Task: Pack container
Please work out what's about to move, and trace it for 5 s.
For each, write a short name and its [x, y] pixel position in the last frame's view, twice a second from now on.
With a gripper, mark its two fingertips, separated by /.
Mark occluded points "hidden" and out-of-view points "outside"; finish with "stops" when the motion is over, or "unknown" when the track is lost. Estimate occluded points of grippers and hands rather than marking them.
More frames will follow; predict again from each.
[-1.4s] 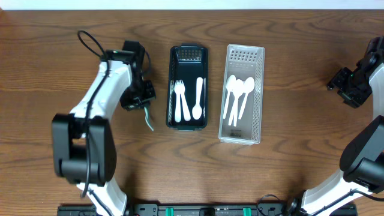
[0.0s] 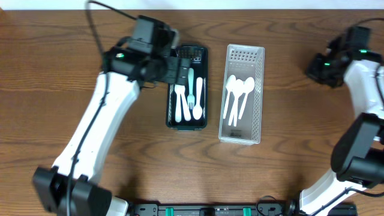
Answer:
robot's left gripper: [154, 66]/[184, 71] [96, 82]/[128, 78] [82, 86]/[115, 79] [65, 82]/[104, 76] [48, 116]/[95, 109] [53, 133]/[99, 127] stops
robot's right gripper: [303, 72]/[303, 72] [261, 72]/[261, 72] [252, 70]/[252, 70] [279, 53]/[279, 53] [307, 82]/[334, 77] [301, 101]/[346, 92] [301, 101]/[346, 92] [301, 117]/[345, 111] [276, 135]/[308, 133] [273, 134]/[304, 132] [273, 134]/[304, 132]

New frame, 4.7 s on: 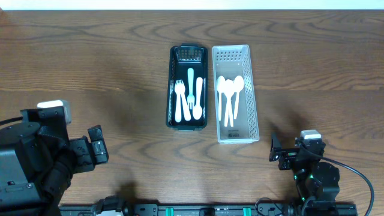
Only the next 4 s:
robot's left gripper: [54, 134]/[99, 128] [54, 134]/[99, 128] [52, 130]/[98, 124] [71, 110]/[110, 104] [89, 125]/[121, 119] [94, 127]/[126, 123] [98, 129]/[129, 125] [101, 134]/[131, 130] [102, 136]/[131, 132]

